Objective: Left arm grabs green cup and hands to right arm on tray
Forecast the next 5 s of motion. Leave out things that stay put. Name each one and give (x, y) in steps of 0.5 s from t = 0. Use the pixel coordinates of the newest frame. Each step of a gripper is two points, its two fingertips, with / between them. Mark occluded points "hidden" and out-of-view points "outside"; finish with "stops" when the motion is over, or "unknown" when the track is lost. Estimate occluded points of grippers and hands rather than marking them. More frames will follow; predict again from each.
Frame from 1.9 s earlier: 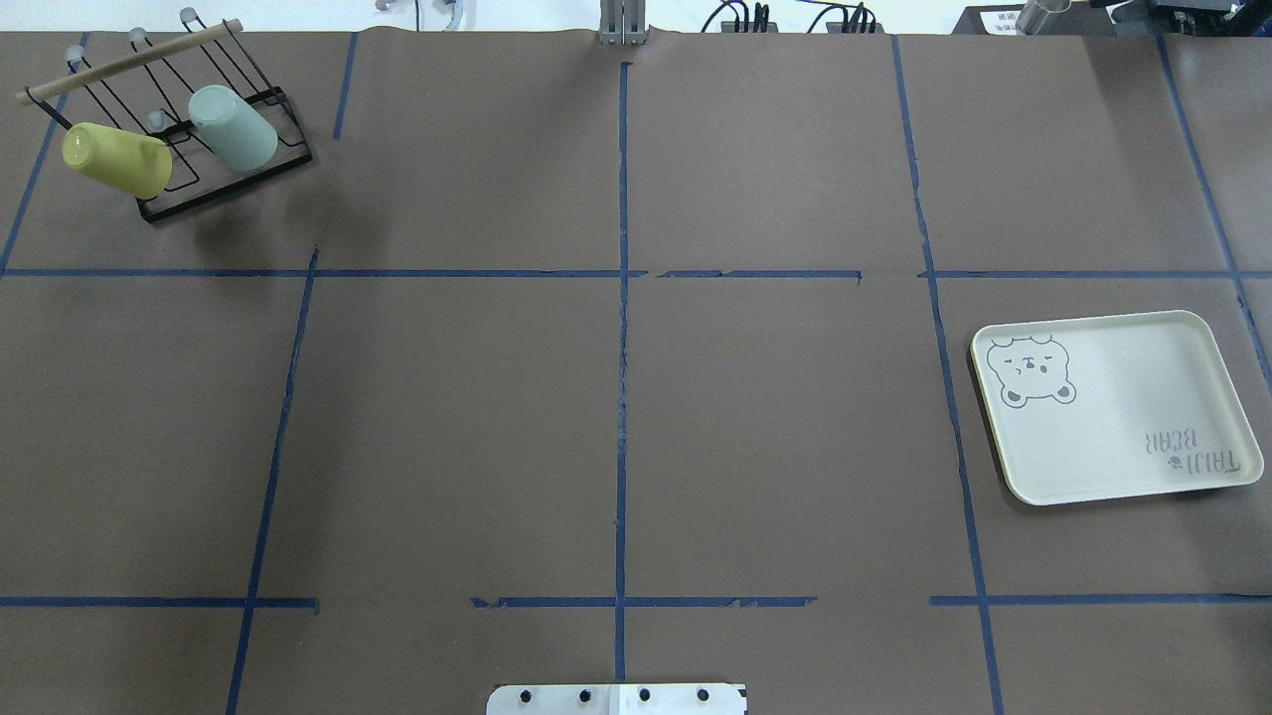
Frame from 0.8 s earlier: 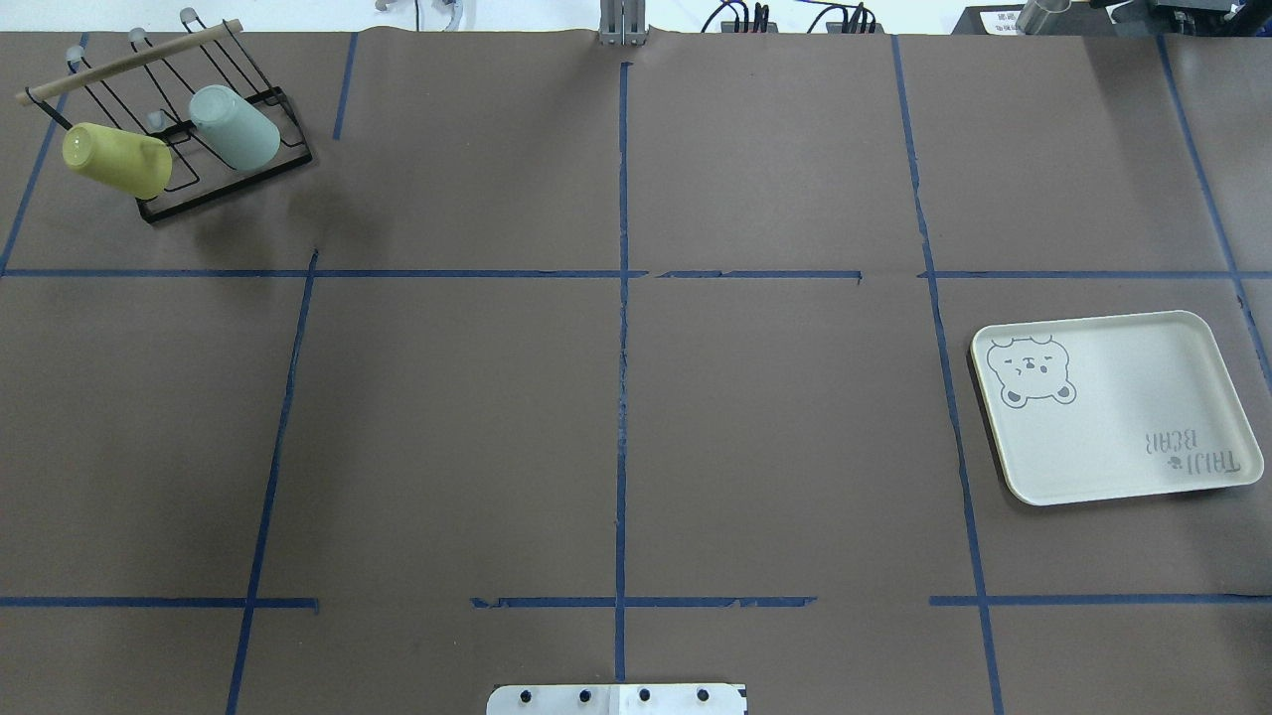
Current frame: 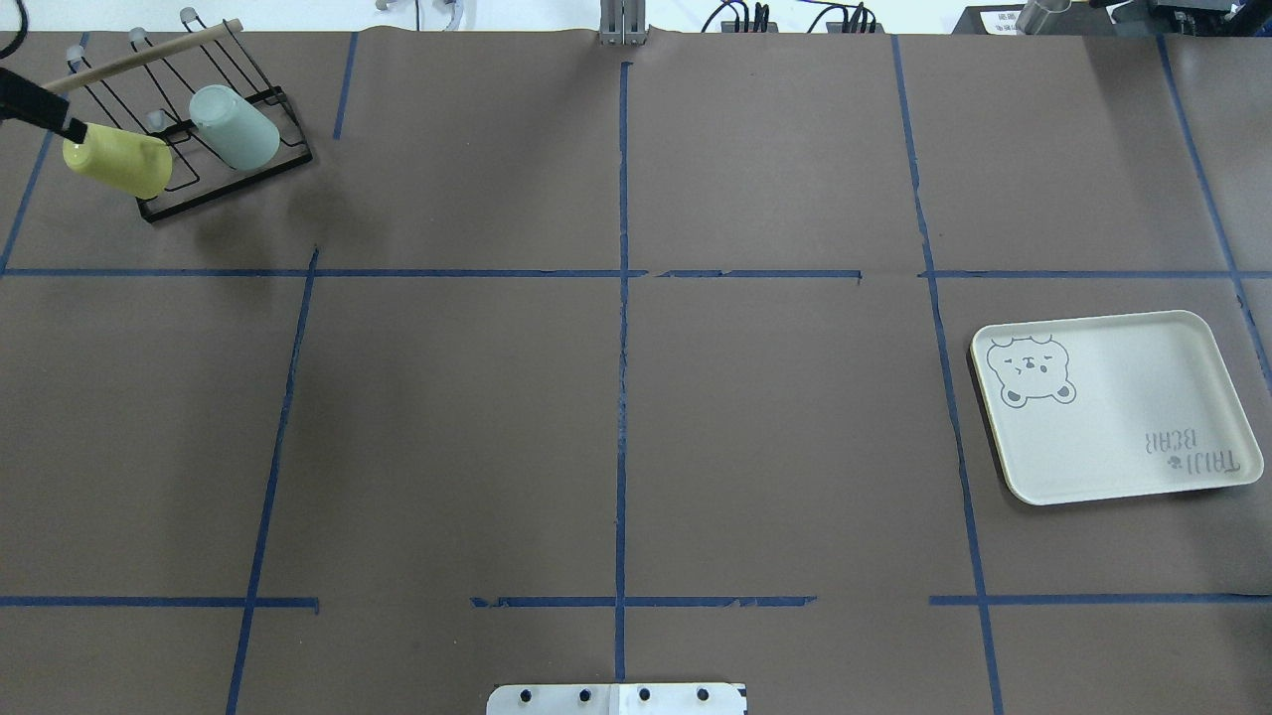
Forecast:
pale green cup: (235, 127) (235, 127) (235, 127) (235, 127) (235, 127) (232, 122) (228, 114) (222, 107) (216, 100) (234, 108) (299, 145)
robot's left gripper: (26, 111)/(101, 124) (135, 64)/(213, 74) (180, 77)/(254, 86) (197, 101)/(270, 110) (195, 107)/(267, 116) (202, 108)/(258, 114) (185, 88)/(237, 93) (138, 42)/(193, 41) (122, 44)/(180, 34) (199, 103)/(247, 79) (292, 157)/(334, 126)
robot's right gripper: outside outside outside outside outside outside outside outside outside (1266, 313)/outside (1016, 279)/(1071, 296)

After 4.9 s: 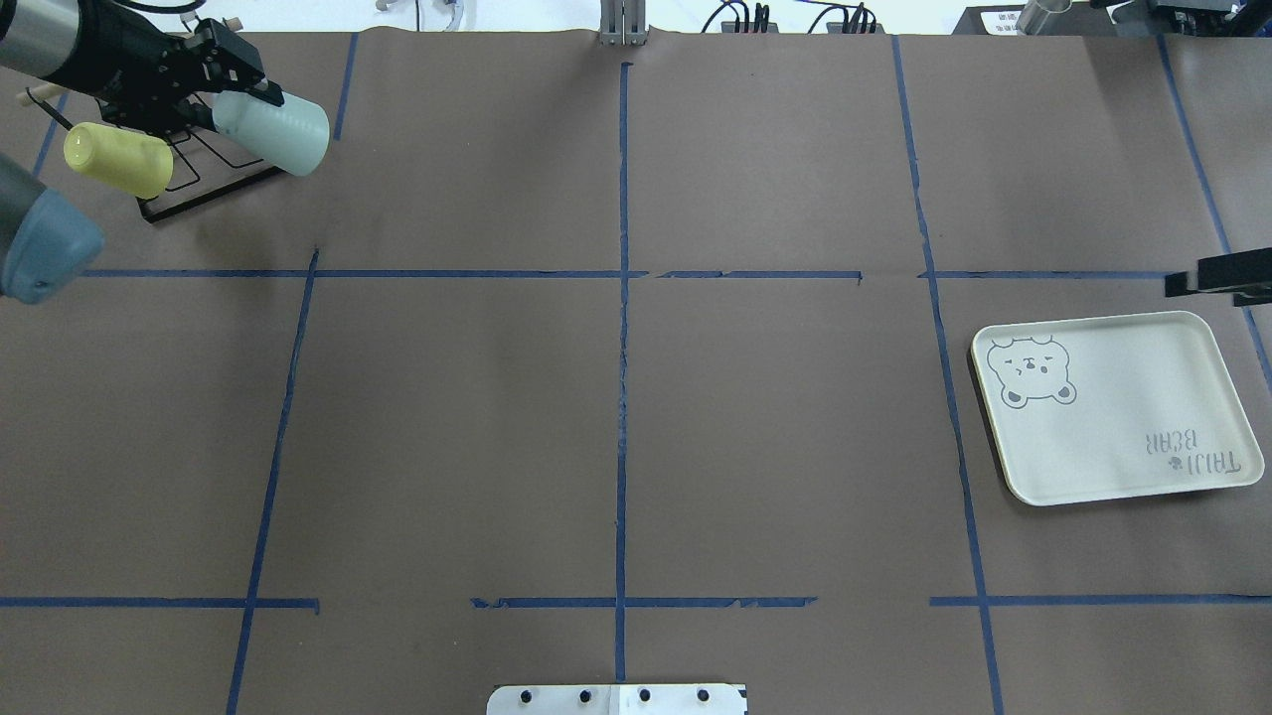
pale green cup: (270, 129) (369, 184) (463, 239) (494, 287) (521, 332) (523, 355) (533, 378) (544, 394) (556, 410) (562, 405) (566, 395)
robot's left gripper: (259, 138)/(302, 109) (386, 218)/(421, 183) (450, 259)/(475, 216) (490, 318)/(506, 275) (497, 346)/(506, 299) (503, 363)/(511, 311) (512, 383)/(521, 332) (525, 408)/(536, 356) (535, 421)/(546, 369) stops
robot's right gripper: (1101, 282)/(1160, 294) (824, 303)/(875, 323) (703, 393)/(733, 410) (662, 432)/(674, 447) (620, 390)/(631, 418) (595, 356)/(608, 392) (570, 337)/(587, 378) (564, 332)/(581, 374) (559, 332)/(576, 373) (551, 341)/(560, 362) (555, 345)/(559, 355)

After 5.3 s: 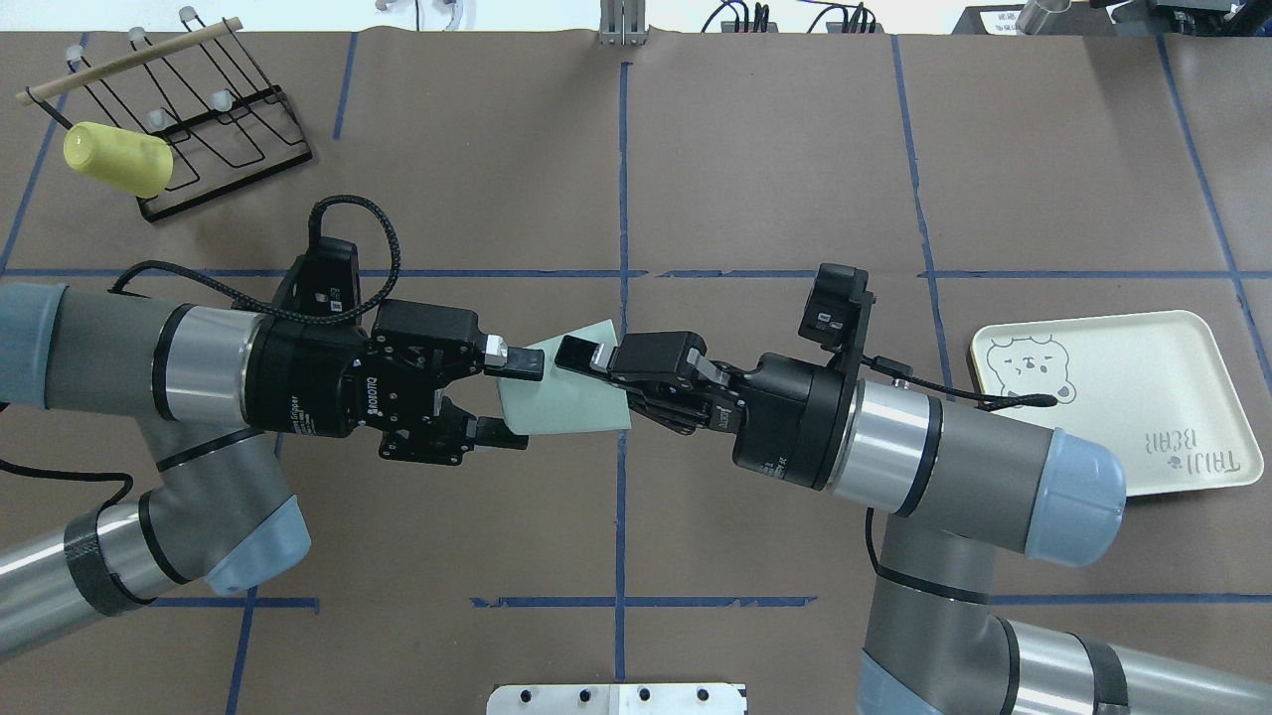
pale green cup: (564, 383) (595, 371) (627, 359) (720, 343) (875, 321) (1007, 312) (1139, 332) (1164, 344) (1176, 351) (1153, 355) (1147, 355)
robot's left gripper: (527, 431)/(543, 360) (514, 344)/(527, 263) (503, 253)/(534, 181) (415, 247)/(477, 211) (249, 224)/(331, 230) outside/(46, 254) outside outside outside outside outside
robot's right gripper: (560, 348)/(561, 351) (563, 350)/(564, 353) (581, 340)/(583, 343) (670, 308)/(674, 310) (828, 308)/(833, 308) (984, 318)/(989, 317) (1108, 341)/(1113, 340) (1125, 349)/(1129, 348) (1139, 355)/(1144, 354) (1125, 367)/(1142, 364) (1107, 376)/(1166, 365)

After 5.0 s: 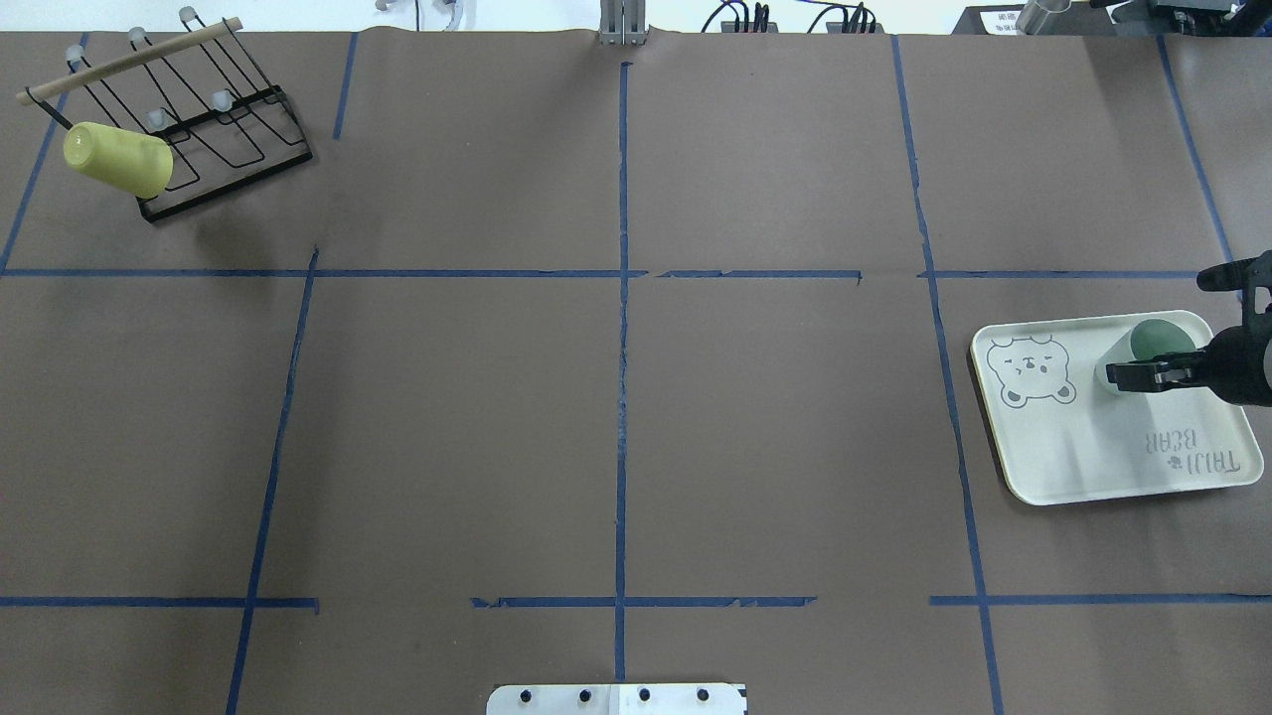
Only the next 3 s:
robot's right gripper: (1107, 376)/(1166, 365) (1211, 360)/outside outside outside outside outside outside

